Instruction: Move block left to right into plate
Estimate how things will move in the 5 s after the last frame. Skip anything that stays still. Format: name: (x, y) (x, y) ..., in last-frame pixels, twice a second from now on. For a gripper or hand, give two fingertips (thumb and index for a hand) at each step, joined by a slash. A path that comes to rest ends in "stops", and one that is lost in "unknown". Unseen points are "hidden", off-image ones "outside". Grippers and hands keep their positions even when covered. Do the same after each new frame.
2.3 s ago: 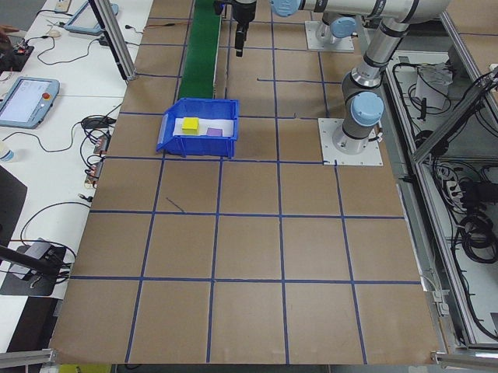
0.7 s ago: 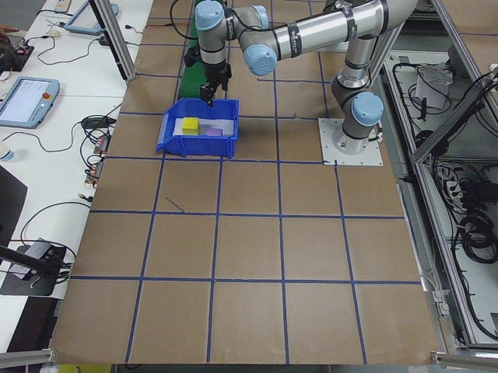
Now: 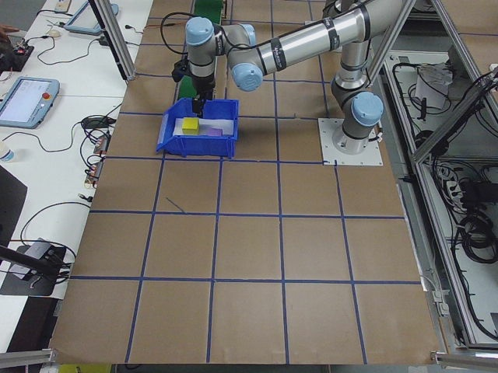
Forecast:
yellow block: (191, 126) (191, 126) (191, 126) (191, 126) (191, 126) (191, 126) (191, 127) (194, 113) (198, 94) (202, 75) (202, 72)
right gripper: (198, 117)/(196, 110) (194, 123)/(194, 115) (190, 129)/(191, 120) (190, 132)/(191, 122) (189, 134)/(191, 124) (189, 135)/(190, 125) (188, 135)/(190, 126) (191, 120)/(193, 112) (195, 100)/(197, 92) (200, 80)/(202, 72) (199, 76)/(201, 68)

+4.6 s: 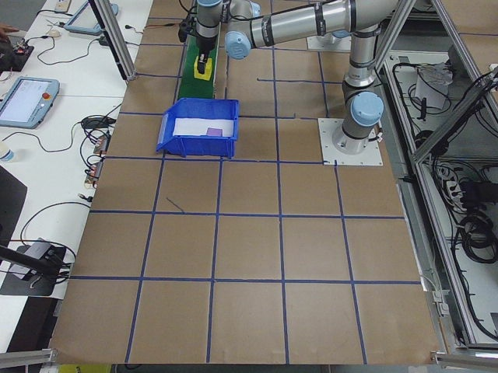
yellow block: (203, 69) (201, 73) (199, 76) (197, 79) hidden hidden hidden hidden hidden hidden (201, 47)
right gripper: (201, 74)/(203, 66) (198, 76)/(200, 68) (195, 79)/(197, 71) (191, 82)/(195, 73) (193, 98)/(196, 90) (195, 115)/(197, 107) (198, 128)/(199, 119) (204, 128)/(206, 120) (210, 129)/(213, 121) (215, 130)/(218, 122) (217, 132)/(220, 124)

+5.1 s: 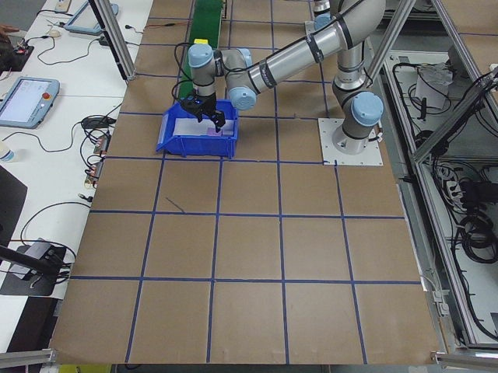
yellow block: (201, 47) (201, 43) (202, 39) (202, 34) (203, 30) (204, 26) (204, 23) (205, 19) (205, 16) (206, 14) (207, 11)

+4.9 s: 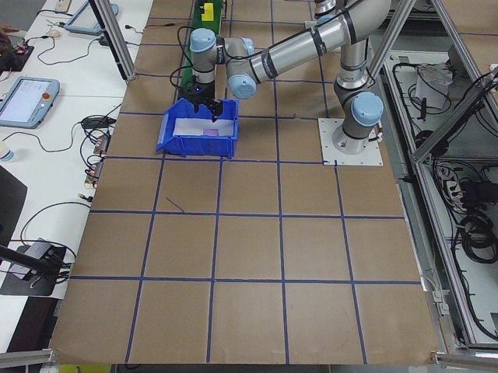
purple block: (211, 134) (211, 134) (210, 134) (209, 134) (208, 134) (207, 125) (203, 102) (200, 79) (198, 77) stops
right gripper: (213, 122)/(217, 115) (217, 129)/(219, 121) (218, 133)/(220, 125) (217, 134)/(216, 126) (216, 135)/(212, 127) (214, 127)/(209, 120) (211, 103)/(206, 96) (208, 79)/(203, 72) (208, 75)/(204, 68) (207, 75)/(207, 68) (207, 74)/(209, 67)
human hand: (11, 42)/(19, 30) (11, 42)/(19, 30) (11, 43)/(18, 31) (10, 44)/(16, 35) (10, 46)/(14, 39) (10, 47)/(14, 42) (12, 47)/(17, 41) (14, 47)/(21, 40) (13, 45)/(20, 37) (12, 44)/(20, 33) (11, 42)/(19, 30)

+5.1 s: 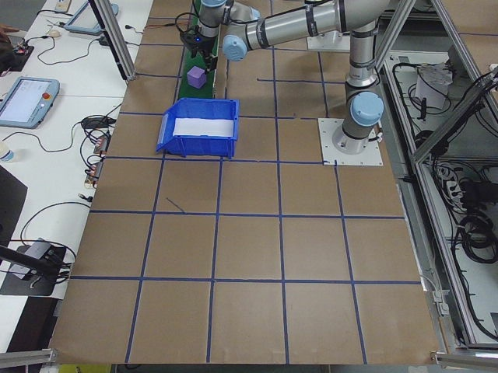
purple block: (196, 77) (197, 72) (198, 67) (198, 62) (199, 59) (200, 54) (200, 50) (201, 46) (201, 42) (202, 38) (203, 35)
right gripper: (207, 74)/(209, 67) (210, 75)/(213, 68) (214, 77)/(218, 69) (217, 78)/(222, 71) stops

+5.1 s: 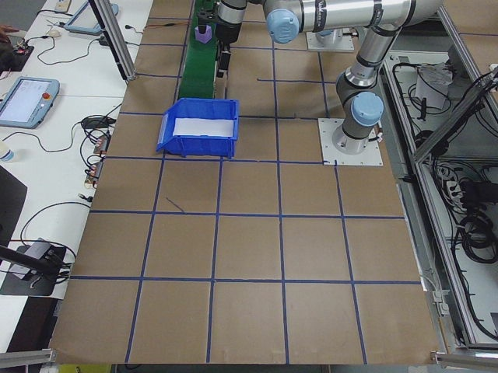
purple block: (203, 34) (204, 31) (204, 27) (205, 24) (205, 20) (205, 16) (206, 13) (207, 10) (207, 7) (208, 5) hidden
right gripper: (220, 78)/(223, 70) (220, 78)/(223, 70) (220, 77)/(224, 69) (221, 75)/(224, 67) (221, 73)/(225, 65) (227, 70)/(229, 62) (233, 67)/(235, 60) (235, 65)/(238, 58) (237, 64)/(239, 56) stops

